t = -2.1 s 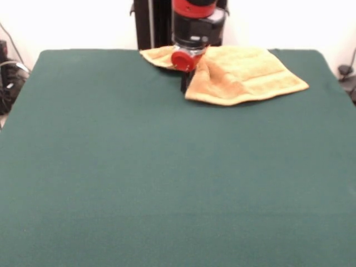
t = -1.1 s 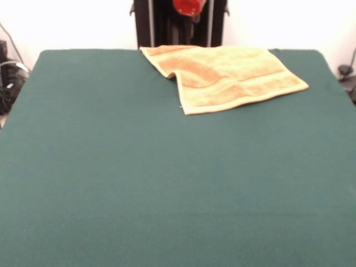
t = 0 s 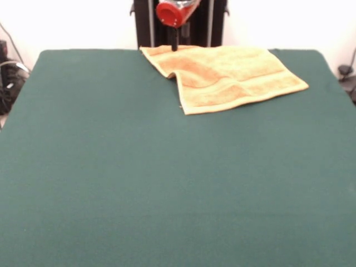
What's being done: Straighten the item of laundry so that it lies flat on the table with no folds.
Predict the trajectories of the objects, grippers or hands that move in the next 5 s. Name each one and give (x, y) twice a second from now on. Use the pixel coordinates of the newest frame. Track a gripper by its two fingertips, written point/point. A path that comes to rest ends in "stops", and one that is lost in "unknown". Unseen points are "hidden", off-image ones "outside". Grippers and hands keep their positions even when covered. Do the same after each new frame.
orange towel: (222, 73) (222, 73) (222, 73) (222, 73) (222, 73) (223, 73) (225, 72) (226, 72) (224, 72) (217, 71) (211, 68)
gripper: (176, 49)/(185, 38) (184, 54)/(193, 44) (192, 66)/(202, 57) (187, 91)/(197, 82) (184, 104)/(194, 96) (193, 103)/(203, 95) (207, 97)/(207, 97) (208, 97)/(208, 97) (199, 96)/(199, 96) (171, 85)/(171, 85) (157, 66)/(157, 66)

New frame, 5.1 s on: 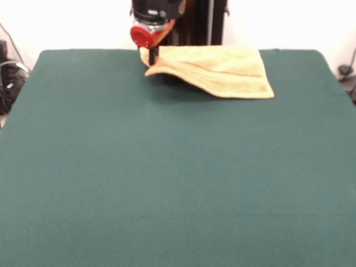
orange towel: (210, 68) (191, 71) (174, 79) stops
gripper: (155, 63)/(155, 63) (132, 60)/(132, 60) (103, 76)/(112, 68) (80, 95)/(84, 91) (76, 98)/(80, 93) (140, 86)/(144, 80) (171, 73)/(174, 65) (173, 73)/(177, 64) (180, 73)/(183, 65) (163, 61)/(168, 52) (129, 43)/(137, 35)

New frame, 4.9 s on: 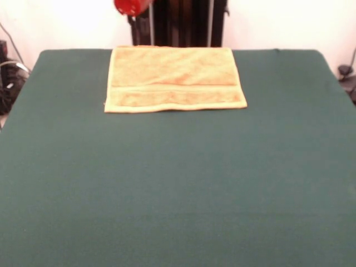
gripper: (138, 44)/(146, 36) (107, 50)/(118, 43) (121, 65)/(132, 59) (134, 69)/(145, 62) (125, 75)/(137, 69) (151, 106)/(163, 97) (147, 123)/(161, 115) (172, 110)/(184, 100) (183, 96)/(195, 86) (148, 97)/(160, 89) (161, 94)/(169, 85)

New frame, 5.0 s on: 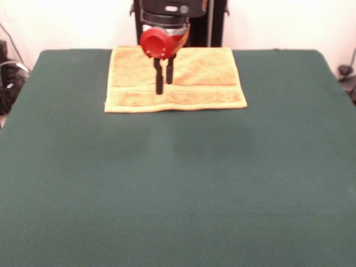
gripper: (161, 94)/(169, 85) (172, 92)/(176, 83) (171, 105)/(174, 95) (176, 118)/(178, 108) (176, 118)/(178, 109) (177, 111)/(177, 111) stops

